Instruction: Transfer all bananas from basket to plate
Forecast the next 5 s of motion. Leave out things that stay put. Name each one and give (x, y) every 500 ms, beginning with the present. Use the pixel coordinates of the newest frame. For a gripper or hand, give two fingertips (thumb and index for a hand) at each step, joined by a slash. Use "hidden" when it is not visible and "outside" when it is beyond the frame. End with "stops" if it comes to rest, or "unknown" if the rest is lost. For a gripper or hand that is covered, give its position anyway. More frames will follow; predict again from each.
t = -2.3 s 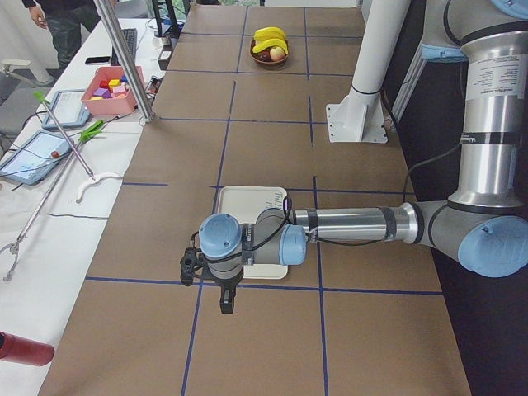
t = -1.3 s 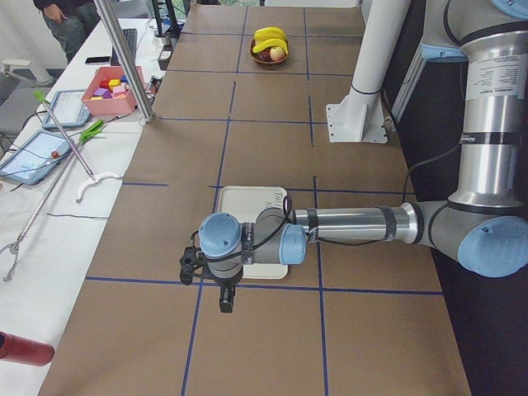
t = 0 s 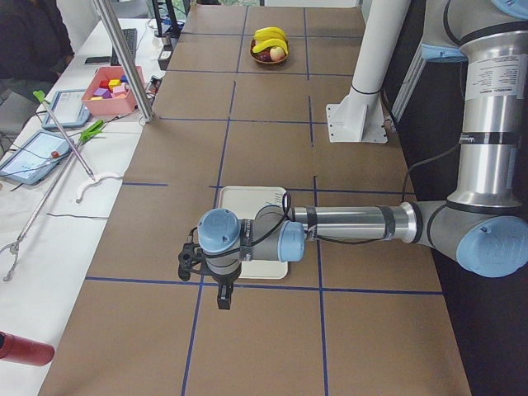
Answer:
bright yellow banana: (270, 35) (270, 35) (270, 35) (270, 35) (270, 35) (270, 35) (270, 35) (269, 34) (268, 33) (266, 44) (262, 65)
person's hand: (68, 60)/(72, 58) (72, 60)/(76, 55) (78, 61)/(82, 55) (89, 65)/(96, 61) (94, 66)/(100, 62) (94, 67)/(100, 62) (95, 67)/(99, 62) (98, 66)/(104, 61) (101, 65)/(108, 60) stops
robot's left gripper: (227, 301)/(231, 270) (227, 300)/(231, 269) (223, 298)/(228, 266) (221, 295)/(225, 264) (221, 293)/(225, 262) (221, 293)/(225, 262) (220, 293)/(225, 262) (220, 292)/(225, 262) (219, 291)/(224, 261) (212, 255)/(214, 228) (212, 192)/(210, 169)
robot's right gripper: outside outside (261, 5)/(260, 2) (268, 28)/(268, 24) (275, 38)/(274, 34) (279, 43)/(278, 38) (279, 44)/(278, 39) (279, 43)/(279, 41) (280, 33)/(280, 32) (264, 42)/(264, 42) (259, 71)/(259, 71)

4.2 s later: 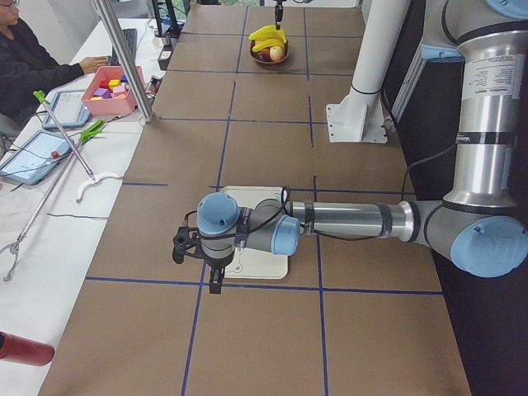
bright yellow banana: (268, 33) (264, 54) (260, 74) (260, 86) (262, 87) (262, 87) (262, 87) (262, 87) (255, 106) (238, 152) (238, 215)
robot's left gripper: (217, 285)/(222, 255) (208, 227)/(209, 202) (216, 166)/(211, 144) (231, 113)/(221, 93) (246, 95)/(236, 76) (256, 92)/(247, 75) (256, 89)/(251, 79) (255, 88)/(252, 81) (248, 99)/(245, 92) (226, 152)/(224, 144) (229, 218)/(229, 209)
robot's right gripper: (277, 30)/(276, 29) (258, 58)/(258, 58) (264, 77)/(263, 77) (273, 85)/(272, 85) (274, 85)/(273, 85) (274, 85)/(273, 85) (274, 85)/(273, 85) (275, 83)/(274, 85) (274, 79)/(273, 81) (266, 75)/(266, 75) (256, 68)/(257, 64)

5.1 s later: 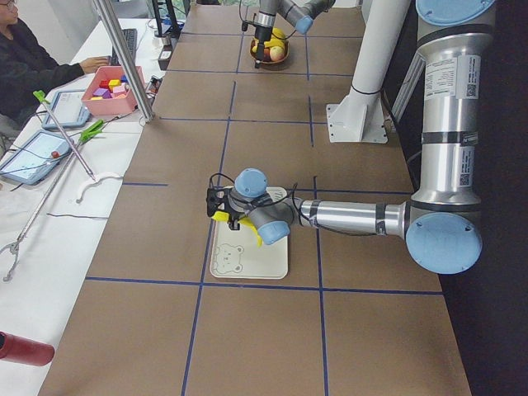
bright yellow banana: (238, 224) (240, 235) (242, 246) (243, 252) stops
robot's left gripper: (230, 224)/(230, 215) (234, 245)/(234, 236) (235, 248)/(234, 224) (232, 240)/(231, 216) (232, 237)/(231, 213) (235, 235)/(234, 212) (234, 233)/(233, 210) stops
robot's right gripper: (256, 67)/(256, 63) (254, 63)/(254, 57) (253, 57)/(253, 50) (259, 44)/(256, 37) (266, 30)/(264, 23) (270, 31)/(268, 24) (271, 34)/(270, 29) (273, 37)/(272, 32) (274, 38)/(273, 33) (274, 38)/(273, 34) (275, 31)/(273, 28)

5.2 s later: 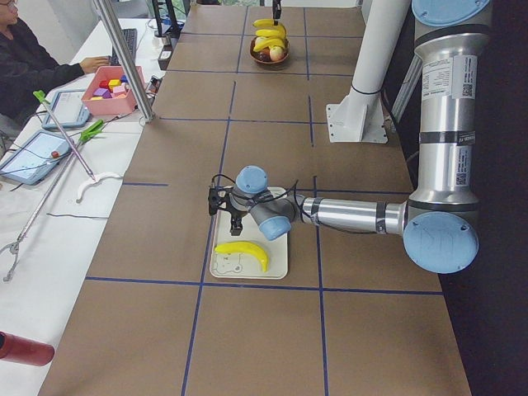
darker yellow banana: (271, 25) (263, 31) (256, 37) (259, 52) (264, 70) (269, 83) (271, 84) (273, 85) (268, 106) (262, 128) (256, 150)
robot's left gripper: (232, 230)/(232, 207) (233, 230)/(232, 207) (228, 216)/(225, 193) (221, 157)/(213, 135) (245, 104)/(236, 83) (258, 89)/(253, 68) (265, 89)/(262, 69) (264, 83)/(263, 76) (261, 84)/(260, 77) (246, 98)/(244, 91) (244, 147)/(242, 140)
robot's right gripper: (275, 24)/(274, 21) (271, 12)/(270, 10) (259, 28)/(258, 28) (262, 55)/(261, 56) (271, 73)/(270, 74) (274, 78)/(273, 79) (276, 80)/(275, 81) (277, 80)/(276, 81) (281, 77)/(278, 80) (282, 68)/(279, 71) (270, 55)/(270, 54)

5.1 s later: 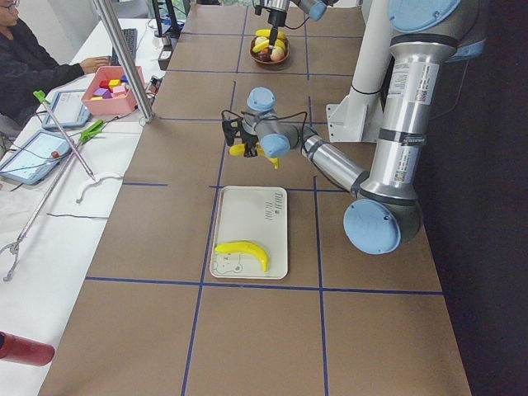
darker yellow banana: (256, 153) (253, 201) (250, 227) (247, 236) stops
yellow banana: (271, 35) (271, 35) (271, 35) (271, 35) (271, 35) (271, 35) (271, 35) (271, 35) (270, 34) (267, 31) (263, 18)
robot's left gripper: (246, 156)/(244, 149) (247, 210)/(246, 203) (240, 233)/(239, 226) (241, 230)/(239, 211) (243, 209)/(240, 190) (242, 201)/(239, 181) (240, 200)/(238, 181) (240, 198)/(237, 179) stops
robot's right gripper: (269, 54)/(269, 52) (266, 44)/(264, 38) (266, 36)/(264, 29) (267, 35)/(266, 26) (272, 33)/(270, 24) (274, 33)/(272, 23) (276, 34)/(273, 24) (277, 38)/(274, 27) (277, 38)/(275, 30) (276, 34)/(274, 29) (273, 18)/(272, 13)

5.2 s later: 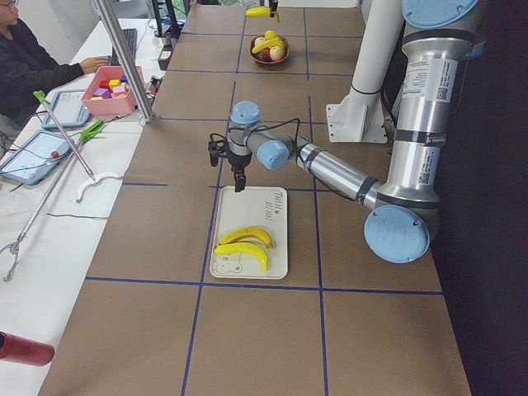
yellow banana: (262, 12) (251, 20) (256, 43) (264, 68) (267, 77) (267, 77) (267, 77) (265, 78) (262, 78) (250, 120) (243, 148)
robot's left gripper: (237, 190)/(234, 171) (233, 159)/(228, 140) (241, 120)/(233, 100) (247, 95)/(239, 73) (251, 88)/(244, 67) (255, 87)/(249, 67) (261, 85)/(256, 70) (259, 81)/(257, 73) (255, 81)/(253, 74) (239, 119)/(237, 112) (235, 178)/(234, 170)
robot's right gripper: (271, 17)/(270, 13) (259, 22)/(258, 21) (261, 48)/(260, 49) (273, 70)/(271, 73) (279, 76)/(277, 79) (280, 77)/(278, 79) (279, 76)/(277, 79) (279, 76)/(277, 79) (279, 69)/(276, 77) (266, 57)/(266, 61) (256, 52)/(257, 48)

